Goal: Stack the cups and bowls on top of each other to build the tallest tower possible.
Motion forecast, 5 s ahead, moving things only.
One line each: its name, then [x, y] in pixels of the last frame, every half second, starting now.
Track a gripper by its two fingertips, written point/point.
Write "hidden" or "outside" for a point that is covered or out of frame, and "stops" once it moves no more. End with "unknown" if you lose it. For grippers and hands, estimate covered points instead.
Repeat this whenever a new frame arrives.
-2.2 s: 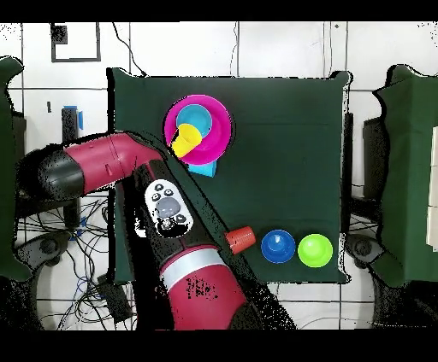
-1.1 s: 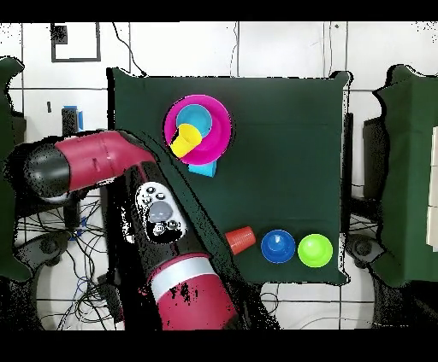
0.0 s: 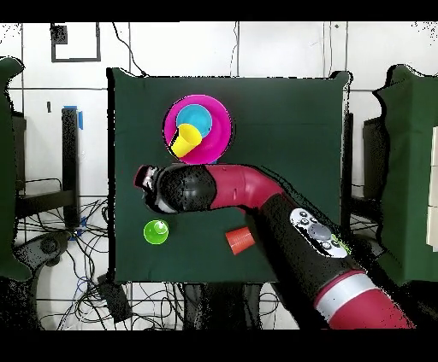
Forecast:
robot gripper: [178, 182]/[175, 197] [184, 179]/[182, 194] [173, 173]/[174, 188] [148, 163]/[152, 178] [147, 154]/[151, 169] [161, 154]/[165, 169] [162, 166]/[166, 181] [154, 186]/[159, 200] [144, 199]/[149, 214] [146, 206]/[152, 221] [150, 208]/[158, 221]

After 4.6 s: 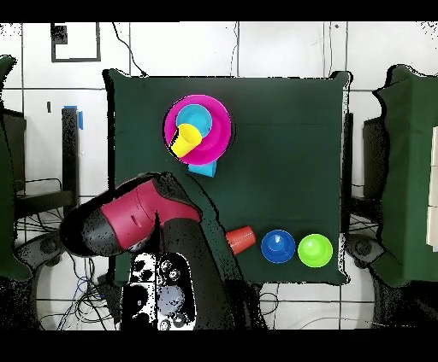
robot gripper: [147, 207]/[153, 221] [151, 208]/[159, 221] [147, 211]/[156, 223] [150, 211]/[160, 221] [156, 209]/[168, 217] [151, 202]/[166, 209] [148, 193]/[163, 199] [136, 195]/[151, 201] [129, 196]/[144, 203] [127, 199]/[142, 206] [143, 208]/[157, 215]

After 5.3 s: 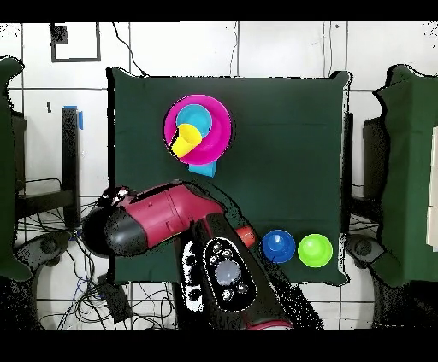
robot gripper: [151, 213]/[165, 221] [151, 219]/[165, 226] [153, 223]/[168, 230] [154, 226]/[168, 232] [150, 227]/[165, 233] [148, 226]/[163, 231] [145, 219]/[160, 224] [147, 215]/[161, 220] [149, 214]/[163, 219] [144, 223]/[158, 228] [134, 239]/[150, 245]

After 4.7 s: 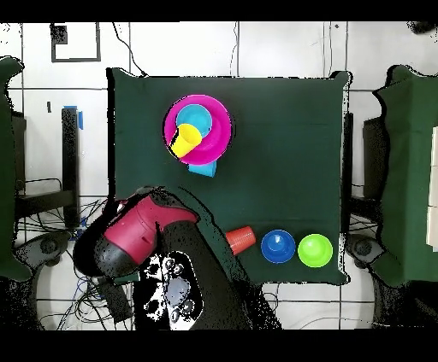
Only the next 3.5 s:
robot gripper: [140, 229]/[155, 234] [131, 246]/[146, 251] [124, 261]/[139, 266] [130, 256]/[145, 259] [140, 243]/[154, 244] [145, 235]/[157, 236] [152, 236]/[156, 243] [152, 242]/[160, 247]

